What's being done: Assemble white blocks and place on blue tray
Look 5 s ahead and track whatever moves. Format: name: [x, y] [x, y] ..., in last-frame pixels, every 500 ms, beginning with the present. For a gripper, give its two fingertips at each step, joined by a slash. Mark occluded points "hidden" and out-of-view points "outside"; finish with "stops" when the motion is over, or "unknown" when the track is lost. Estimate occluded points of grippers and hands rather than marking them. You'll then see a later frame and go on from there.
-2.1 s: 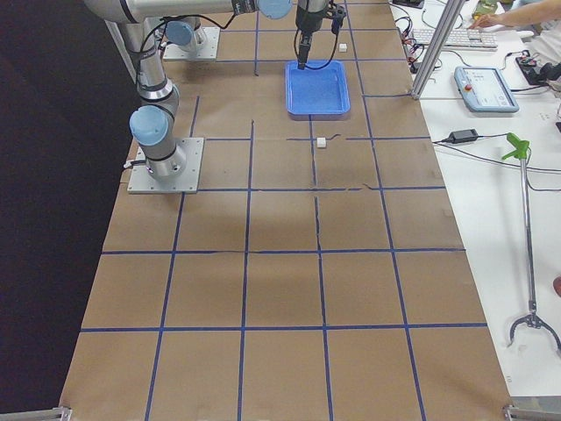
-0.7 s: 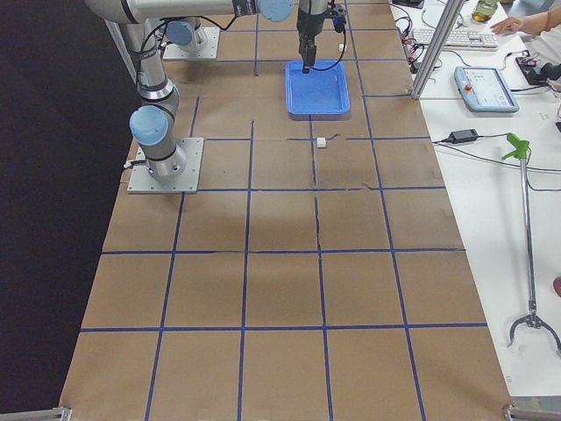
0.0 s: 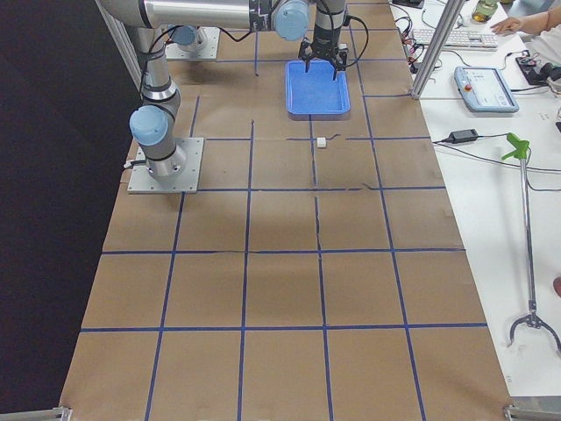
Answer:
small white block: [343, 47] hidden hidden hidden [339, 46] [328, 61] [321, 70] [314, 77] hidden hidden hidden
robot's left gripper: [332, 9]/[333, 21] [343, 37]/[344, 48] [342, 46]/[343, 54] [343, 47]/[344, 51] [340, 45]/[339, 49] [331, 60]/[326, 63] [321, 73]/[314, 74] [316, 82]/[309, 81] [315, 86]/[306, 86] [322, 81]/[302, 81] [322, 42]/[301, 43]
robot's right gripper: [308, 72]/[333, 80] [318, 92]/[344, 94] [319, 117]/[343, 117] [314, 139]/[336, 137] [311, 142]/[332, 142] [315, 142]/[327, 142] [319, 141]/[328, 140] [319, 127]/[328, 127] [315, 119]/[323, 119] [315, 118]/[323, 118] [314, 106]/[322, 107]

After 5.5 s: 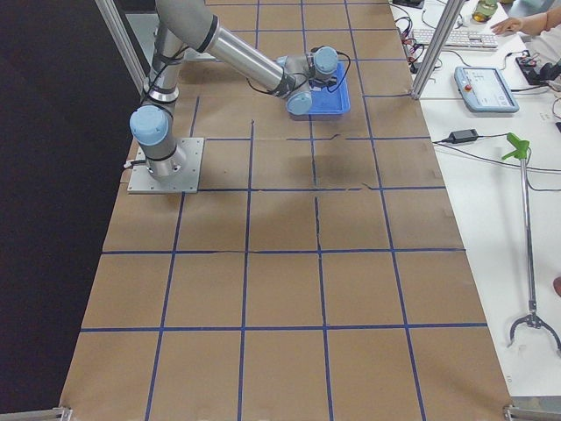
robot's left gripper: outside/[287, 1] outside outside outside stops

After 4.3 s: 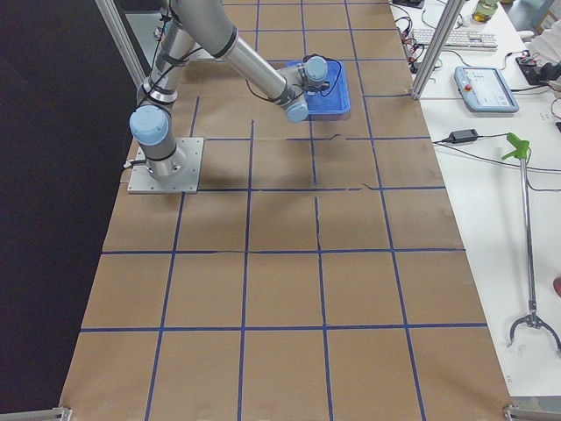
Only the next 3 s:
robot's right gripper: [307, 90]/[316, 91] [306, 89]/[319, 90] [310, 80]/[330, 84] [314, 72]/[332, 82] [312, 68]/[328, 82] [310, 63]/[319, 81] [305, 55]/[307, 73]

